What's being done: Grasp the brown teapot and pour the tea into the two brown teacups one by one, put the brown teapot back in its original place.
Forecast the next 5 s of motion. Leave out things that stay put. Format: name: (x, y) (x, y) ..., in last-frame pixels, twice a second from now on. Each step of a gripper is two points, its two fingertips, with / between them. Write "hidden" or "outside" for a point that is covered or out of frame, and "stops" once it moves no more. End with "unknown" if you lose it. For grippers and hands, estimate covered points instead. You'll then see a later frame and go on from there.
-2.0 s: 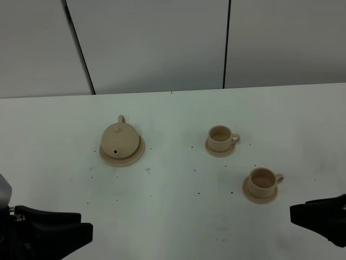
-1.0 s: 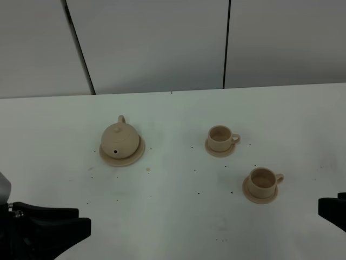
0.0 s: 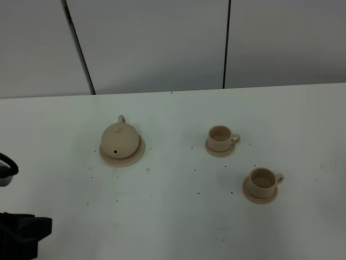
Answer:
left gripper: (37, 248)/(51, 226) (23, 250)/(24, 235) (13, 244)/(10, 231) (3, 241)/(2, 230) (1, 239)/(0, 229) outside (11, 169)/(19, 165) (36, 136)/(44, 130) (61, 103)/(68, 95) (94, 96)/(99, 89) (116, 92)/(120, 85)

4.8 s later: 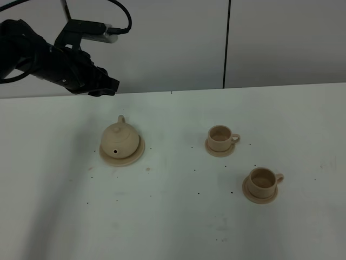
left gripper: (114, 92)/(118, 86) (119, 91)/(123, 85) (119, 102)/(126, 95) (120, 104)/(130, 99) (124, 105)/(133, 102) (124, 109)/(134, 106) (124, 112)/(135, 110) (124, 113)/(135, 110) stops

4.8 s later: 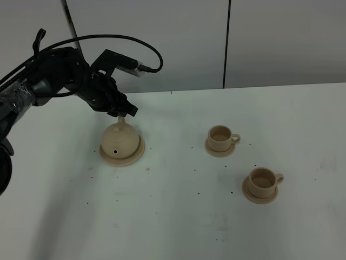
left gripper: (125, 115)/(136, 112) (121, 116)/(132, 113) (117, 118)/(128, 114) (112, 119)/(123, 115) (105, 117)/(117, 112) (102, 118)/(113, 113) (99, 117)/(111, 111) (98, 117)/(110, 112) (99, 119)/(111, 113) (100, 121)/(112, 114) (101, 125)/(113, 117)

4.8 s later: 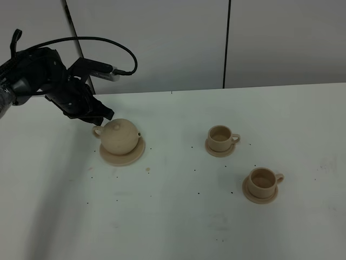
left gripper: (100, 123)/(112, 116) (103, 126)/(113, 118) (102, 130)/(112, 120) (98, 127)/(106, 118) (93, 125)/(99, 116) (93, 124)/(97, 119) (87, 127)/(92, 126) (90, 136)/(95, 134) (91, 136)/(99, 137) (91, 133)/(103, 138) (88, 134)/(98, 138)

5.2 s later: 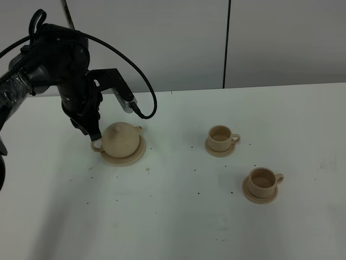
left gripper: (87, 134)/(96, 139) (91, 144)/(101, 145) (91, 147)/(101, 149) (92, 147)/(101, 150) (93, 147)/(103, 150) (95, 146)/(104, 150) (97, 147)/(106, 151) (99, 147)/(108, 151) stops

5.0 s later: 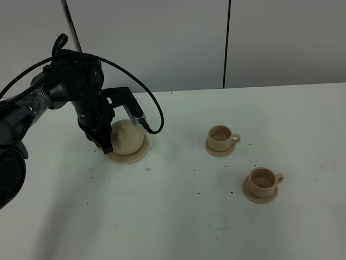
brown teapot: (124, 138) (126, 136) (124, 138) (124, 138) (123, 136) (124, 133) (126, 129) (134, 126) (148, 123) (165, 121) (184, 118)
left gripper: (100, 146)/(109, 152) (102, 145)/(111, 152) (101, 147)/(109, 151) (100, 145)/(108, 149) (99, 143)/(106, 147) (100, 141)/(106, 144) (100, 137)/(106, 140) (108, 134)/(111, 137) (124, 130)/(122, 136) (141, 126)/(136, 135) (159, 123)/(153, 134)

